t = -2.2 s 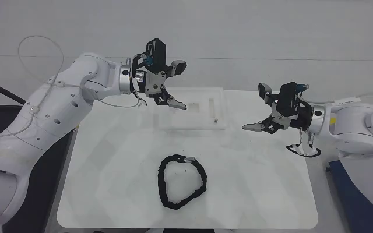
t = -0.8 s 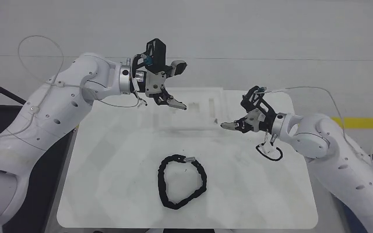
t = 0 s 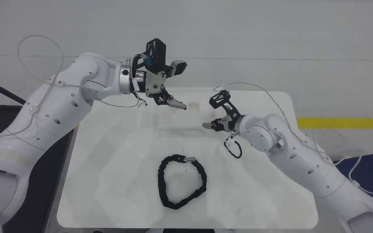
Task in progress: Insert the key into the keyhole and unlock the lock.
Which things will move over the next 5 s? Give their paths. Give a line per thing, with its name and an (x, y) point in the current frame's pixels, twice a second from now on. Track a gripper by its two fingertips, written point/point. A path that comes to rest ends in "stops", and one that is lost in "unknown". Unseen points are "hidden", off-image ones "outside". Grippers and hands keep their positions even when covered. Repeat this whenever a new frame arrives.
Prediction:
small metal key: hidden hidden hidden hidden (216, 121) (215, 119) (218, 118) (229, 121) (242, 118) (246, 116) (247, 115)
left gripper: (186, 108)/(186, 64) (186, 108)/(186, 64) (186, 108)/(186, 64) (186, 108)/(186, 64) (186, 108)/(186, 64) (186, 108)/(186, 64) (186, 108)/(186, 64) (186, 108)/(186, 64) (186, 108)/(186, 64) (186, 108)/(186, 64) (188, 121)/(187, 81)
right gripper: (203, 125)/(224, 108) (207, 123)/(224, 110) (210, 121)/(223, 113) (211, 122)/(220, 116) (214, 122)/(218, 118) (214, 120)/(217, 116) (219, 118)/(221, 115) (232, 122)/(234, 118) (245, 120)/(248, 115) (250, 117)/(252, 113) (250, 117)/(252, 113)

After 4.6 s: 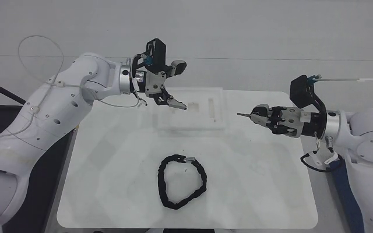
black chain lock: (182, 181) (182, 181) (182, 181) (182, 181) (182, 181) (182, 181) (182, 181) (181, 181) (182, 176) (189, 169) (196, 160)
left gripper: (186, 108)/(186, 64) (189, 125)/(187, 85) (186, 156)/(188, 119) (185, 164)/(188, 131) (185, 173)/(189, 143) (187, 173)/(191, 148) (189, 169)/(192, 152) (190, 163)/(192, 156) (194, 156)/(196, 150) (202, 155)/(203, 148) (208, 153)/(208, 145)

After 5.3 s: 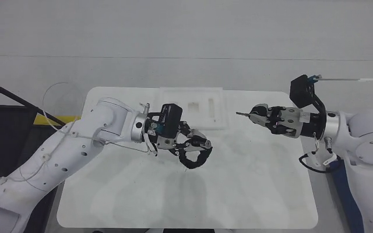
small metal key: (245, 115) (251, 124) (253, 132) (251, 135) (244, 140) (238, 146) (231, 151) (231, 148) (231, 144) stops
black chain lock: (195, 153) (195, 149) (198, 142) (199, 141) (200, 147) (201, 145) (202, 143) (203, 144) (203, 146) stops
left gripper: (207, 148)/(207, 139) (208, 140)/(209, 133) (213, 140)/(213, 133) (215, 141)/(216, 134) (217, 143)/(218, 136) (218, 142)/(219, 135) (219, 141)/(220, 134) (219, 142)/(220, 135) (219, 143)/(220, 136) (219, 145)/(221, 138) (220, 146)/(221, 139)
right gripper: (249, 116)/(251, 112) (255, 126)/(257, 122) (257, 134)/(259, 131) (255, 136)/(257, 133) (248, 141)/(250, 139) (242, 146)/(244, 144) (235, 151)/(237, 150) (235, 149)/(237, 147) (235, 146)/(237, 144) stops

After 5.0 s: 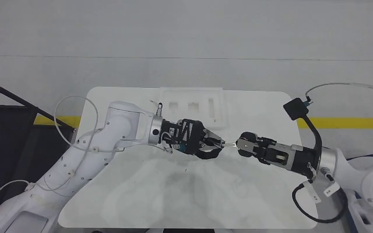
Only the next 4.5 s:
small metal key: (234, 144) (233, 145) (234, 143) (235, 142) (235, 139) (235, 135) (235, 130) (234, 129) stops
black chain lock: (205, 147) (206, 148) (206, 149) (207, 149) (208, 148) (210, 145) (212, 142) stops
left gripper: (220, 146)/(221, 139) (220, 147)/(221, 140) (220, 147)/(221, 140) (220, 146)/(221, 139) (220, 145)/(221, 137) (222, 141)/(222, 134) (223, 138)/(224, 130) stops
right gripper: (236, 144)/(238, 142) (235, 144)/(237, 142) (236, 142)/(238, 140) (237, 140)/(239, 138) (238, 138)/(240, 136) (237, 133)/(240, 131) (237, 128)/(240, 126) (235, 127)/(237, 125) (232, 125)/(235, 124) (231, 126)/(233, 124)

